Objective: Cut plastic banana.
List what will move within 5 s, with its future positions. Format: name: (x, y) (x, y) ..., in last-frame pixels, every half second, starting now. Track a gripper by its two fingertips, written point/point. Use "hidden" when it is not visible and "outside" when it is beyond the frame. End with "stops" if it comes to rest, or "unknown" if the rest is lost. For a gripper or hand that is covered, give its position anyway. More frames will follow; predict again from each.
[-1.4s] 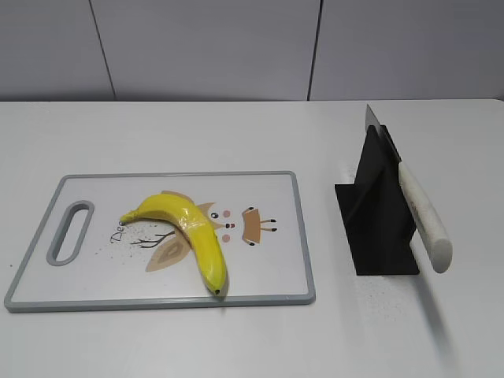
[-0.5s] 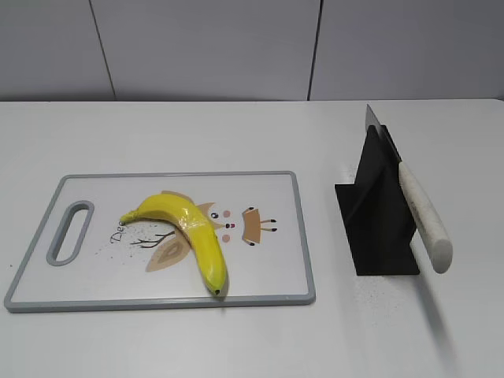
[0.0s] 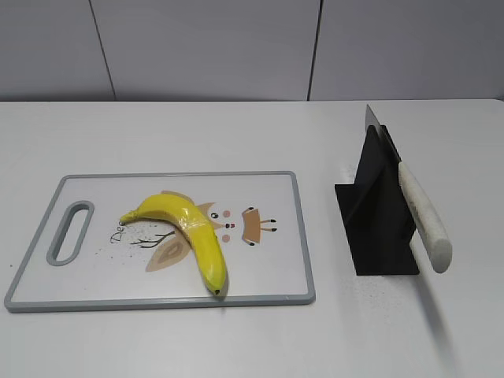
white-handled kitchen knife: (403, 181) (403, 181) (403, 181) (403, 181) (403, 181) (403, 181) (420, 168) (387, 125) (350, 79) (288, 89) (219, 123)
robot's left gripper: outside outside outside outside outside outside outside outside outside outside (4, 90)/(13, 141)
robot's right gripper: outside outside outside (420, 198)/(478, 192) (401, 242)/(452, 240) (408, 251)/(425, 252) (423, 230)/(440, 231) (445, 175)/(464, 177) (404, 130)/(417, 126) (341, 112)/(346, 104) (314, 136)/(312, 126)

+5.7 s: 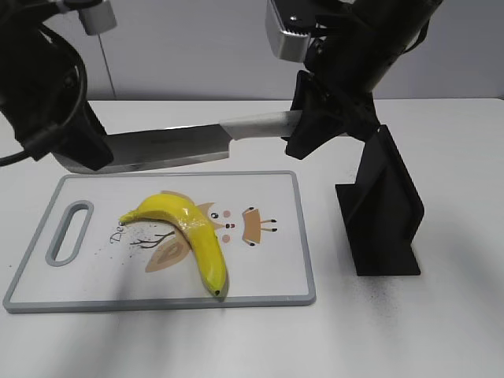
white-handled kitchen knife: (198, 143) (211, 151) (216, 194) (217, 198) (210, 154) (205, 119) (246, 97) (280, 84) (332, 82) (399, 89) (423, 106)
robot's left gripper: (109, 142)/(111, 167) (126, 172)/(126, 174) (139, 212)/(139, 215) (146, 228)/(146, 231) (121, 172)/(121, 174) (102, 137)/(102, 140) (85, 89)/(105, 140) outside/(7, 147) outside outside outside
robot's right gripper: (291, 153)/(289, 144) (292, 151)/(290, 141) (292, 189)/(290, 180) (293, 217)/(291, 208) (294, 157)/(292, 146) (292, 135)/(290, 124) (314, 132)/(314, 122) (317, 96)/(325, 91) (339, 106)/(352, 104) (427, 116)/(444, 117) (428, 165)/(445, 166)

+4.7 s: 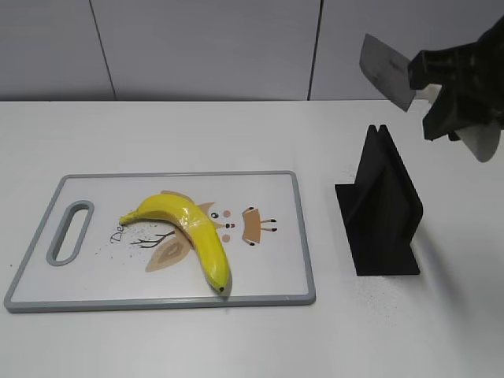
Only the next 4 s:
white-handled kitchen knife: (424, 94) (423, 113) (422, 132) (412, 154) (403, 174) stops
robot's right gripper: (433, 130)/(451, 132) (427, 170)/(444, 171) (428, 166)/(444, 167) (418, 185)/(434, 185) (406, 216)/(449, 218) (422, 208)/(487, 200) outside outside outside

